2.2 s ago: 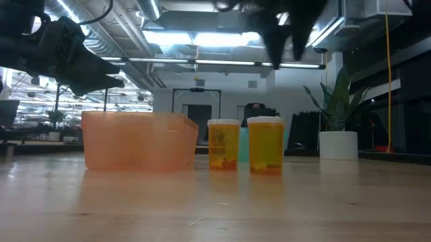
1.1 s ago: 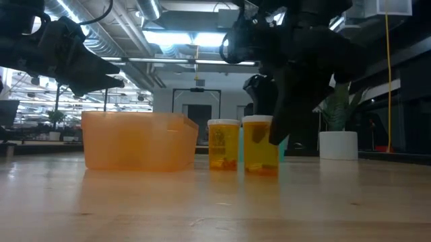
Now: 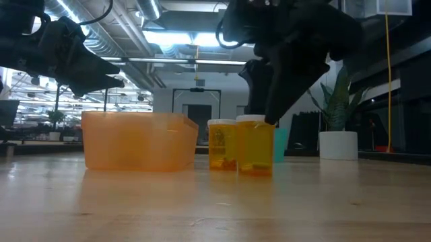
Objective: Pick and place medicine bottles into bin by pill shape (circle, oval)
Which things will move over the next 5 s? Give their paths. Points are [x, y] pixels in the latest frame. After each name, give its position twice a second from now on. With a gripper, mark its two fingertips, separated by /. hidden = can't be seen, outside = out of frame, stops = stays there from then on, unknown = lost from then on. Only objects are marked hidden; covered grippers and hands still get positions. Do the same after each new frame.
large amber pill bottle: [255, 145] [255, 145] [255, 145] [235, 127] [187, 86] hidden hidden hidden hidden hidden hidden
right gripper: [269, 124]/[249, 127] [260, 132]/[245, 133] [257, 135]/[244, 135] [236, 122]/[228, 122] [186, 78]/[186, 83] [163, 73]/[166, 78] [157, 94]/[161, 95] [167, 112]/[170, 112] [243, 119]/[236, 122] [275, 150]/[259, 146] [259, 125]/[249, 127]

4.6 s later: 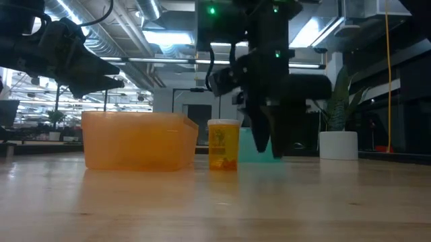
small amber pill bottle: [224, 145] [224, 145] [224, 145] [212, 144] [211, 136] [204, 107] [162, 64] [152, 120] hidden hidden hidden
right gripper: [278, 158]/[261, 152] [254, 117]/[246, 120] [238, 128]/[233, 126] [215, 131]/[213, 131] [208, 130]/[209, 129] [200, 99]/[201, 101] [158, 54]/[162, 59] [146, 113]/[153, 115] [146, 113]/[156, 115] [156, 61]/[161, 70] [199, 36]/[201, 46]

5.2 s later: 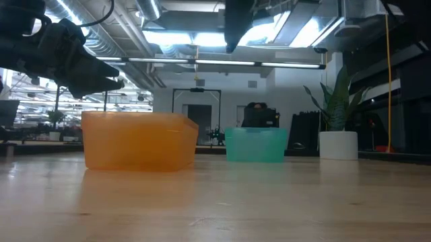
left gripper: [119, 72]/[122, 85] [120, 76]/[122, 84] [122, 80]/[123, 84] stops
right gripper: [228, 49]/[230, 53] outside outside outside [304, 20]/[306, 22] [316, 13]/[318, 17] [332, 6]/[334, 10] [341, 10]/[343, 14] [340, 30]/[342, 34] [339, 50]/[341, 54] [339, 54]/[341, 58]

